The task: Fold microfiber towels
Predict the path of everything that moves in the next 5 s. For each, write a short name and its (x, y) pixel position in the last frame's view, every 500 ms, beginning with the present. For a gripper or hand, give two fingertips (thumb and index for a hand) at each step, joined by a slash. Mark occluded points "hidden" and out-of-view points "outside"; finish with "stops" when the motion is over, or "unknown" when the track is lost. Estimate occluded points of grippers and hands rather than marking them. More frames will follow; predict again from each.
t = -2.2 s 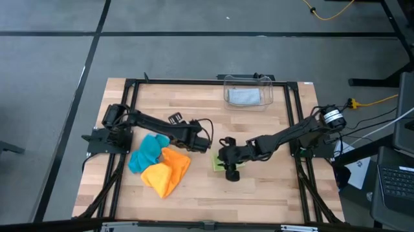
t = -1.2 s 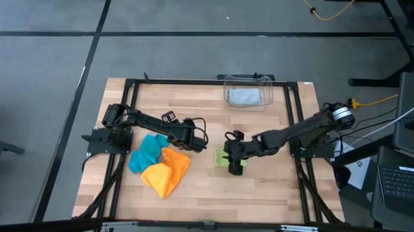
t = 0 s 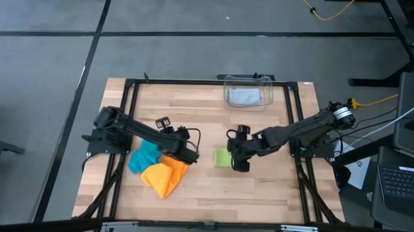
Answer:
green microfiber towel: (230, 158) (230, 158) (230, 158) (230, 155) (231, 149) (232, 143) (232, 138) (232, 133) (233, 126) (234, 124) (236, 124)
robot's left gripper: (168, 129)/(169, 131) (176, 133)/(177, 133) (191, 143)/(191, 143) (191, 142)/(191, 142) (190, 143)/(190, 143) (190, 143)/(190, 143) (190, 144)/(190, 145) (190, 145)/(190, 145) (189, 146)/(189, 147) stops
robot's right gripper: (231, 155)/(232, 143) (242, 160)/(243, 148) (233, 168)/(234, 156) (230, 172)/(230, 161) (230, 159)/(231, 149) (232, 157)/(232, 147) (230, 147)/(231, 137) (231, 138)/(233, 130) (232, 131)/(236, 126) (234, 128)/(234, 128) (236, 127)/(236, 126)

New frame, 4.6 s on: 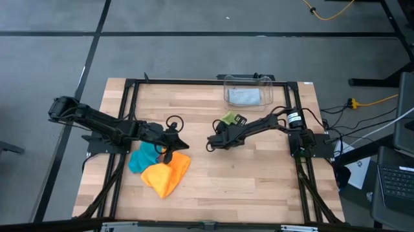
green microfiber towel: (234, 124) (237, 124) (245, 102) (246, 95) (247, 87) (249, 85) (249, 85) (248, 82) (247, 83) stops
robot's right gripper: (234, 128)/(234, 128) (237, 125)/(237, 124) (245, 101)/(245, 101) (250, 84)/(250, 83) (244, 79)/(244, 78) (246, 88)/(246, 88) (246, 83)/(246, 82) (246, 82)/(246, 82) (244, 84)/(244, 83) (245, 84)/(245, 82) (242, 86)/(242, 84)

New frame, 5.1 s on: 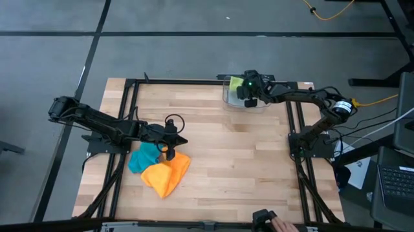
green microfiber towel: (245, 86) (245, 87) (244, 88) (244, 90) (244, 93) (244, 96) (244, 96) (244, 97) (244, 96) (244, 94) (245, 88)
robot's right gripper: (243, 86)/(242, 84) (242, 88)/(242, 85) (243, 89)/(242, 85) (243, 91)/(242, 87) (242, 96)/(241, 92) (244, 94)/(243, 90) (244, 98)/(244, 89) (242, 106)/(243, 96) (243, 131)/(242, 122) (246, 122)/(247, 113) (247, 116)/(249, 107)

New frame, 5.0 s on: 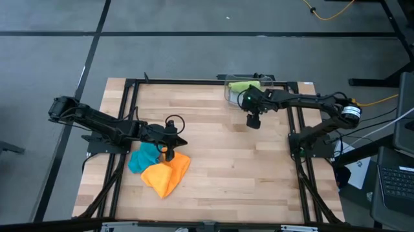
human hand on the right: outside outside (261, 220)/(284, 214) (250, 220)/(276, 204) (249, 215)/(273, 199) (246, 215)/(271, 201) (247, 216)/(271, 207) (252, 215)/(274, 218) (260, 222)/(281, 228) outside outside
robot's right gripper: (247, 116)/(249, 107) (246, 95)/(250, 85) (245, 87)/(249, 78) (244, 88)/(245, 79) (244, 90)/(244, 81) (243, 88)/(243, 82) (244, 83)/(244, 81) (248, 79)/(248, 79) (249, 80)/(249, 79) (248, 90)/(248, 89) (249, 91)/(249, 90)

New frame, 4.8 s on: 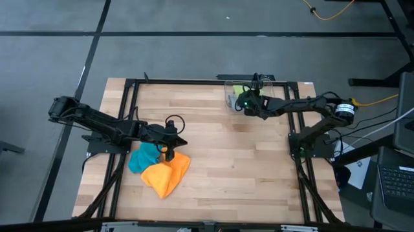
robot's right gripper: (249, 91)/(249, 90) (247, 93)/(248, 92) (245, 93)/(245, 92) (243, 94)/(244, 91) (241, 93)/(242, 87) (242, 89)/(243, 83) (247, 72)/(251, 66) (246, 82)/(248, 76) (244, 94)/(245, 88) (242, 96)/(243, 90) (240, 97)/(241, 91)

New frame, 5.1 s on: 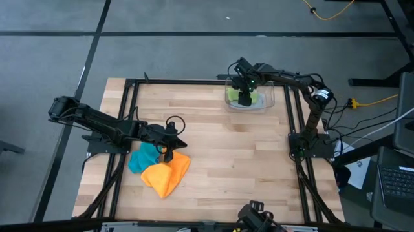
green microfiber towel: (243, 95) (243, 95) (246, 90) (250, 89) (249, 92) (248, 95) (248, 96) (249, 94) (246, 94) (246, 97) (246, 98)
robot's right gripper: (240, 97)/(240, 92) (242, 93)/(242, 92) (245, 83)/(245, 83) (252, 86)/(252, 86) (251, 85)/(251, 85) (245, 92)/(245, 90) (246, 99)/(246, 97) (248, 85)/(248, 85) (245, 87)/(245, 87) (245, 96)/(245, 96) (244, 103)/(243, 99)

